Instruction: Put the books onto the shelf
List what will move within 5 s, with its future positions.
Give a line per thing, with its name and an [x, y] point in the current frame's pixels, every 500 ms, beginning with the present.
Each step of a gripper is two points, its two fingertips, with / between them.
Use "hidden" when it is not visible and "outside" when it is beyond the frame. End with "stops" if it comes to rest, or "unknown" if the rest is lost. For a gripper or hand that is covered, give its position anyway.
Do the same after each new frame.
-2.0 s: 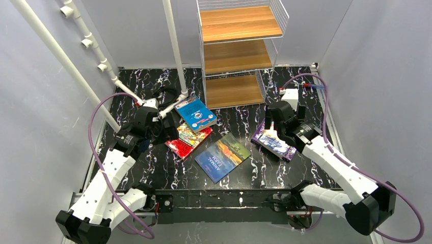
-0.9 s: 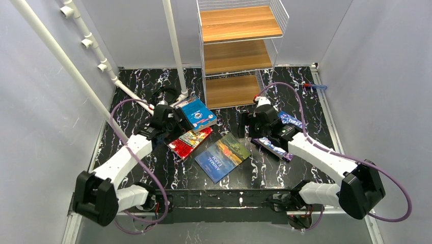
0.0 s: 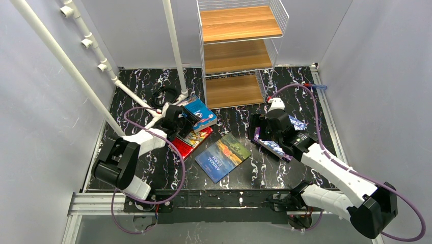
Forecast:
orange and blue paperback book: [196, 114] [198, 115] [205, 124] [218, 140] [224, 146] [227, 150] [225, 146] [227, 143] [216, 135] [211, 131] [211, 130]
Animal Farm book: [223, 158] [223, 158] [225, 165] [229, 181] [228, 185] stops
robot's left gripper: [192, 128]/[199, 118] [194, 128]/[197, 124] [201, 132]/[204, 130] [205, 149]/[208, 148] [212, 144]/[216, 145] [217, 148]/[221, 150] [219, 151]/[222, 153] [194, 134]/[208, 140] [196, 142]/[205, 143] [203, 138]/[208, 139] [205, 136]/[205, 136]
robot's right gripper: [248, 130]/[266, 130] [248, 130]/[266, 130] [248, 133]/[266, 133] [237, 134]/[255, 133] [225, 123]/[242, 128] [225, 131]/[240, 139] [230, 139]/[232, 141] [232, 139]/[235, 139] [225, 129]/[226, 129] [222, 125]/[221, 125] [222, 126]/[221, 127]

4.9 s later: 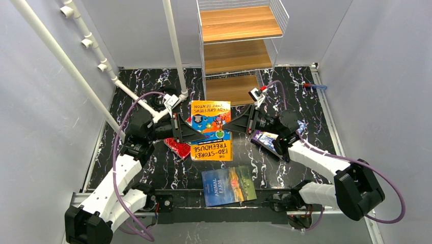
orange and blue paperback book: [211, 131] [210, 129] [210, 130] [210, 130] [214, 127] [219, 121] [251, 110] [247, 107] [241, 88] [241, 89] [240, 93]
robot's left gripper: [205, 135]/[205, 135] [204, 134]/[205, 133] [203, 133]/[206, 132] [201, 132]/[203, 131] [201, 133]/[202, 133] [200, 130]/[202, 129] [174, 118]/[184, 114] [171, 123]/[182, 118] [170, 125]/[182, 121] [171, 127]/[183, 124] [170, 129]/[182, 127]
robot's right gripper: [222, 126]/[221, 126] [224, 130]/[223, 130] [221, 129]/[222, 129] [223, 130]/[223, 130] [223, 130]/[221, 129] [221, 125]/[221, 125] [258, 111]/[259, 114] [252, 109]/[253, 112] [244, 91]/[244, 94] [243, 96]/[243, 99] [242, 97]/[242, 100]

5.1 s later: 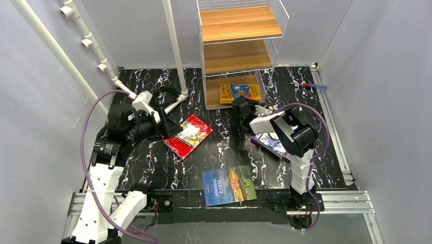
robot's right gripper: [243, 97]/[243, 100] [243, 92]/[245, 106] [242, 92]/[244, 107] [246, 93]/[249, 108] [242, 95]/[246, 109] [241, 93]/[245, 106] [240, 91]/[244, 104] [232, 94]/[238, 102] [218, 98]/[221, 100] [215, 97]/[217, 98] [219, 96]/[222, 98]

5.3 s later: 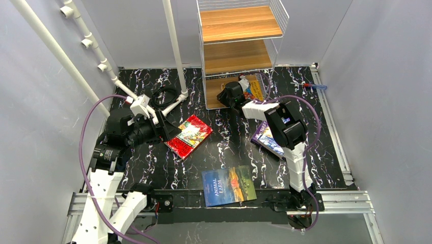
red paperback book: [188, 137] [188, 137] [188, 137] [190, 136] [192, 135] [195, 134] [198, 136] [200, 137] [203, 137] [205, 139] [207, 140]
robot's left gripper: [167, 132]/[180, 129] [167, 132]/[180, 130] [156, 149]/[169, 141] [164, 148]/[173, 140] [168, 145]/[173, 140] [172, 137]/[172, 137] [179, 141]/[180, 140] [173, 143]/[182, 137] [182, 137]/[183, 136] [184, 140]/[185, 139] [186, 140]/[187, 139]
robot's right gripper: [219, 96]/[222, 98] [223, 95]/[229, 98] [231, 127]/[240, 130] [232, 129]/[241, 132] [232, 129]/[242, 132] [232, 130]/[243, 133] [229, 135]/[239, 141] [229, 133]/[240, 140] [229, 134]/[241, 141] [222, 138]/[232, 148] [213, 138]/[219, 148]

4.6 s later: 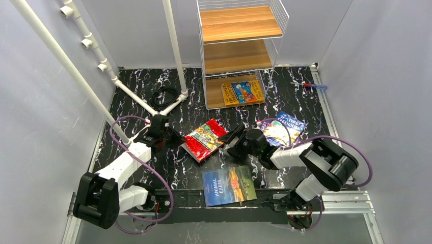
red paperback book: [205, 140] [207, 140] [207, 139] [217, 133] [233, 115] [234, 100] [238, 89] [242, 86] [244, 88] [243, 91] [243, 94]
robot's left gripper: [184, 140]/[185, 140] [186, 140]/[187, 139] [185, 142]/[186, 141] [171, 135]/[179, 128] [163, 135]/[171, 128] stops
robot's right gripper: [219, 138]/[228, 149] [212, 137]/[216, 147] [214, 138]/[215, 141] [224, 133]/[225, 135] [241, 120]/[242, 122] [239, 99]/[240, 102] [241, 88]/[242, 91] [246, 89]/[246, 92] [247, 93]/[247, 96] [247, 95]/[247, 98] [248, 88]/[250, 102]

